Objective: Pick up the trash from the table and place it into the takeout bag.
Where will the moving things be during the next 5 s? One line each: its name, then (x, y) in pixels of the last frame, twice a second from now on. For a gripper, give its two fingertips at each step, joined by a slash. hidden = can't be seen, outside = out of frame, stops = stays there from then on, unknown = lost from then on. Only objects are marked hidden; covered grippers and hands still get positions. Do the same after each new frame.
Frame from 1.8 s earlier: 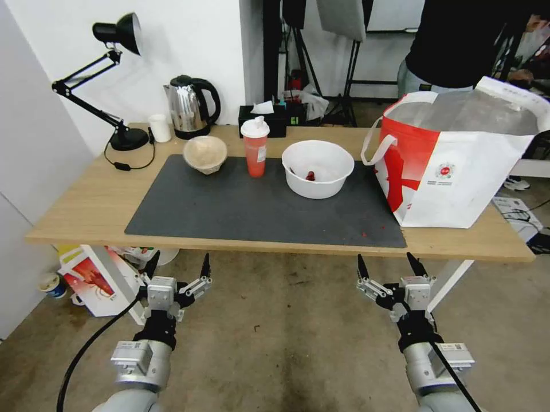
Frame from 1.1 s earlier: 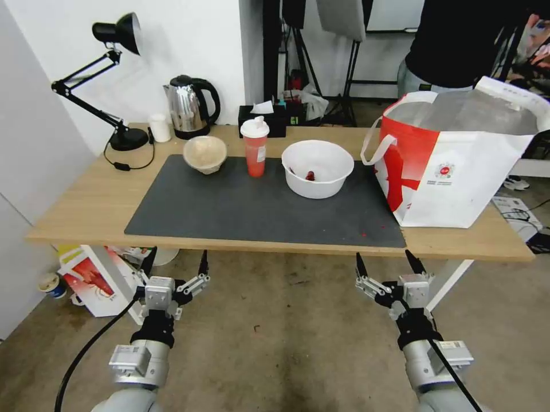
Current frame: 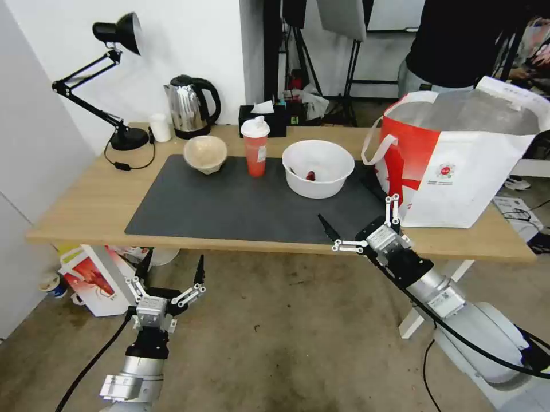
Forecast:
robot's left gripper: (153, 250)/(202, 256) (150, 253)/(197, 257) (165, 246)/(210, 252) (167, 249)/(211, 253) (164, 251)/(208, 254) (164, 251)/(208, 255) (163, 252)/(207, 255) stops
robot's right gripper: (359, 181)/(319, 216) (359, 152)/(317, 189) (344, 132)/(314, 167) (338, 163)/(315, 192) (310, 167)/(292, 198) (307, 148)/(289, 179) (308, 146)/(287, 171) (307, 158)/(286, 177) (306, 160)/(284, 178) (306, 165)/(285, 184) (306, 170)/(285, 188)

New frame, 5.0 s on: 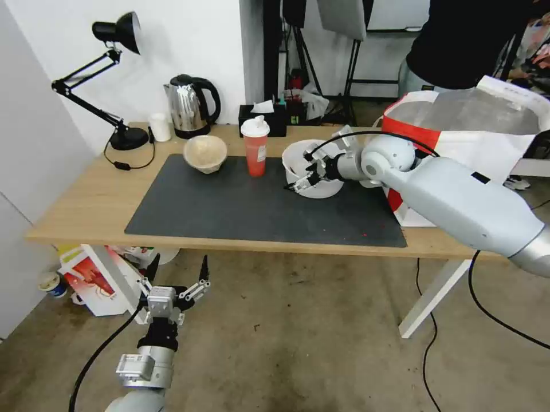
white plastic bowl with scraps: (318, 168) (318, 168) (318, 168) (318, 168) (318, 168) (322, 166) (327, 165) (334, 167) (338, 162) (344, 141) (352, 87)
robot's left gripper: (161, 256)/(206, 257) (160, 254)/(205, 256) (160, 254)/(205, 256) (159, 254)/(204, 255) (159, 254)/(204, 255) (159, 253)/(204, 254) (159, 253)/(204, 254) (158, 252)/(203, 252) (156, 249)/(202, 250) (155, 247)/(201, 247) (153, 244)/(199, 244)
robot's right gripper: (306, 170)/(285, 188) (306, 167)/(285, 184) (309, 170)/(288, 186) (312, 172)/(291, 187) (315, 175)/(294, 189) (317, 176)/(296, 192) (314, 177)/(298, 190) (309, 174)/(304, 178) (309, 172)/(309, 172) (312, 144)/(312, 144) (324, 76)/(324, 76)

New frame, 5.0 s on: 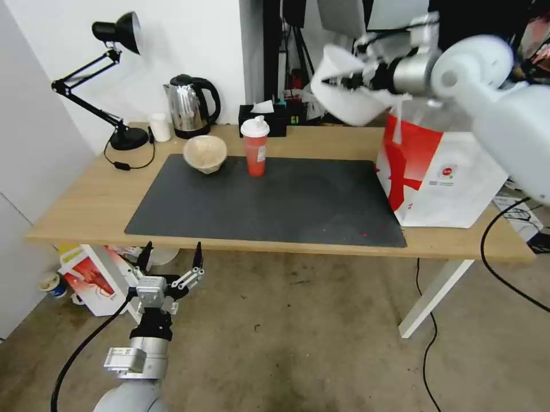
white plastic bowl with scraps: (352, 87) (339, 75) (327, 63) (323, 53) (344, 53) (387, 67) (441, 83) (463, 105) (456, 119) hidden hidden
robot's right gripper: (324, 76)/(324, 76) (309, 68)/(308, 68) (296, 53)/(296, 53) (290, 55)/(290, 55) (291, 40)/(291, 40) (338, 51)/(338, 51) (411, 74)/(411, 74) (436, 101)/(436, 101) (425, 111)/(425, 111) (417, 115)/(414, 116) (432, 109)/(411, 113)

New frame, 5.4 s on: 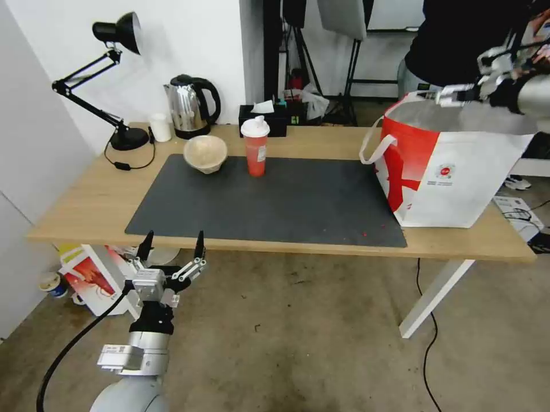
robot's left gripper: (155, 233)/(202, 233) (145, 236)/(193, 234) (136, 239)/(186, 236) (134, 240)/(184, 237) (136, 241)/(185, 238) (136, 242)/(186, 239) (138, 244)/(187, 241) (138, 245)/(188, 242) (140, 245)/(189, 243) (146, 246)/(196, 247) (145, 246)/(195, 246)
robot's right gripper: (448, 94)/(415, 100) (451, 10)/(410, 9) (438, 73)/(384, 74) (452, 147)/(388, 148) (441, 212)/(378, 209) (418, 245)/(362, 240) (417, 258)/(362, 252) (415, 259)/(361, 253) (414, 259)/(360, 253) (414, 259)/(360, 253) (395, 239)/(344, 239)

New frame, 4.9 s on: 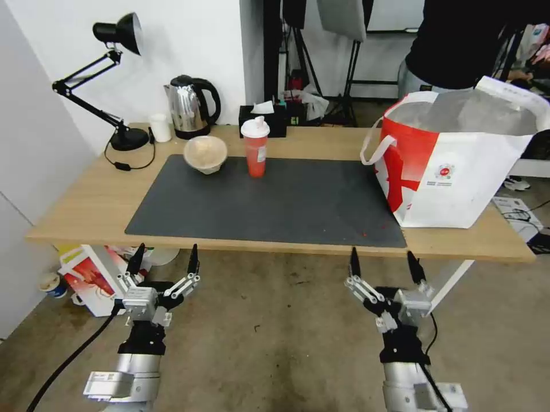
robot's left gripper: (145, 246)/(195, 247) (146, 247)/(196, 248) (149, 246)/(199, 247) (152, 247)/(200, 248) (152, 247)/(199, 247) (155, 247)/(201, 247) (157, 244)/(202, 244) (158, 243)/(204, 244) stops
robot's right gripper: (407, 251)/(354, 247) (330, 200)/(290, 215) (304, 165)/(268, 177) (297, 153)/(263, 161) (288, 149)/(254, 154) (287, 139)/(256, 144) (281, 139)/(252, 143) (280, 140)/(251, 144) (275, 139)/(247, 142) (268, 142)/(241, 145) (273, 141)/(247, 144)

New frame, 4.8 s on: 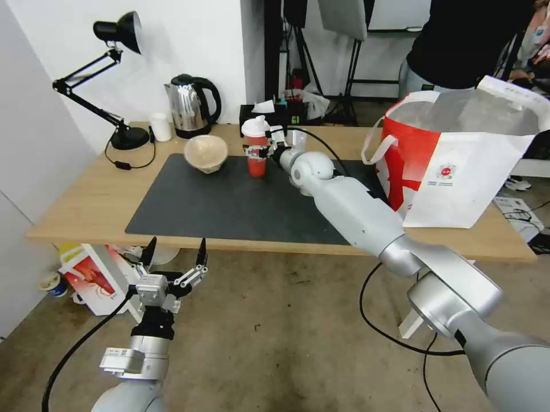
red drink cup with white lid: (255, 148) (255, 148) (260, 143) (273, 130) (333, 99) (413, 76) (454, 78) (469, 93) (463, 109) hidden hidden
robot's right gripper: (271, 142)/(244, 145) (269, 141)/(244, 143) (259, 141)/(246, 142) (272, 122)/(267, 122) (330, 89)/(327, 89) (416, 68)/(412, 68) (470, 66)/(466, 66) (480, 83)/(477, 83) (470, 100)/(456, 99) (475, 102)/(440, 103) (484, 103)/(439, 106)

